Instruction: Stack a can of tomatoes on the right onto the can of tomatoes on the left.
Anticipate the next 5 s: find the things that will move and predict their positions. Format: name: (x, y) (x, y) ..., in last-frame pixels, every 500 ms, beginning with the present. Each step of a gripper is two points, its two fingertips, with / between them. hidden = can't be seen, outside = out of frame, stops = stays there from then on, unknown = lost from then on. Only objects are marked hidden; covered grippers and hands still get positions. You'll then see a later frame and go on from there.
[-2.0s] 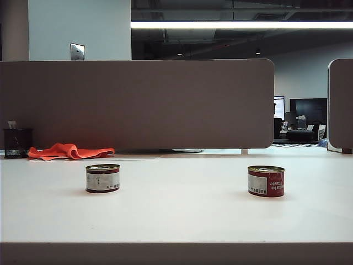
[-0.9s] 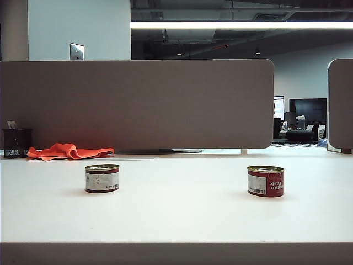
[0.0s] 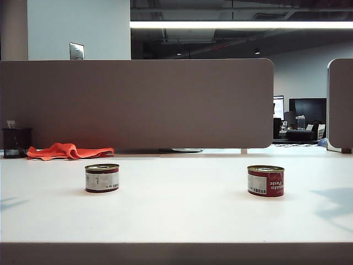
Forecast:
red tomato paste can: (266, 181) (266, 181) (266, 181) (266, 181) (267, 181) (268, 181) (236, 170) (174, 150) (116, 133) (112, 140) (107, 142)
robot's right gripper: (320, 7)/(321, 7) (270, 86)/(308, 96) (257, 120)/(296, 124) (242, 155)/(279, 156) (250, 174)/(289, 173) (259, 178)/(285, 177) (237, 140)/(261, 141) (139, 83)/(163, 88) (107, 131)/(133, 129) (99, 142)/(125, 140) (95, 141)/(122, 140)

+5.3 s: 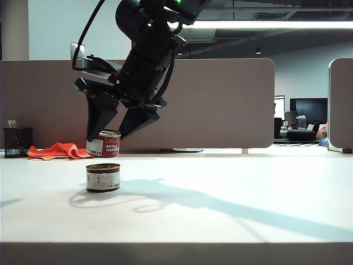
red tomato paste can: (104, 143) (103, 157) stops
robot's right gripper: (93, 141)/(120, 141) (89, 141)/(120, 141) (141, 68)/(142, 68) outside outside outside outside outside outside outside outside

